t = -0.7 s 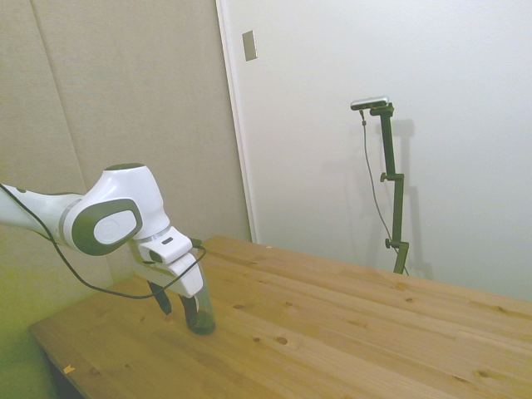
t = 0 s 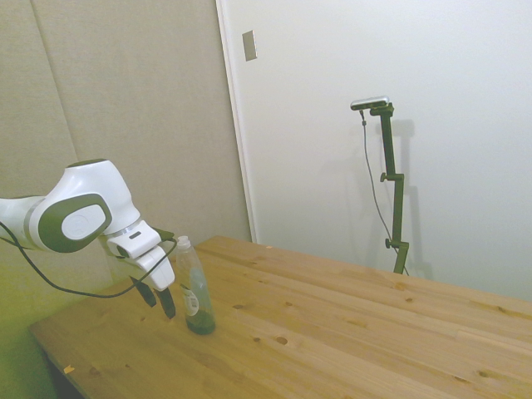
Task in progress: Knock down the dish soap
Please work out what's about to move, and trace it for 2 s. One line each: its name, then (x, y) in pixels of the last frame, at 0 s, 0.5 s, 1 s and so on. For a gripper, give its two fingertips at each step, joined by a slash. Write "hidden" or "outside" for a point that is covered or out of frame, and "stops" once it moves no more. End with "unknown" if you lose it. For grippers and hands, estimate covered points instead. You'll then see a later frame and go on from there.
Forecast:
green dish soap bottle: (195, 291) (195, 291) (195, 291) (208, 289) (229, 285)
gripper: (171, 312)/(154, 301) (166, 301)/(158, 295) (170, 292)/(168, 291) (193, 275)/(193, 275) (224, 269)/(224, 269)

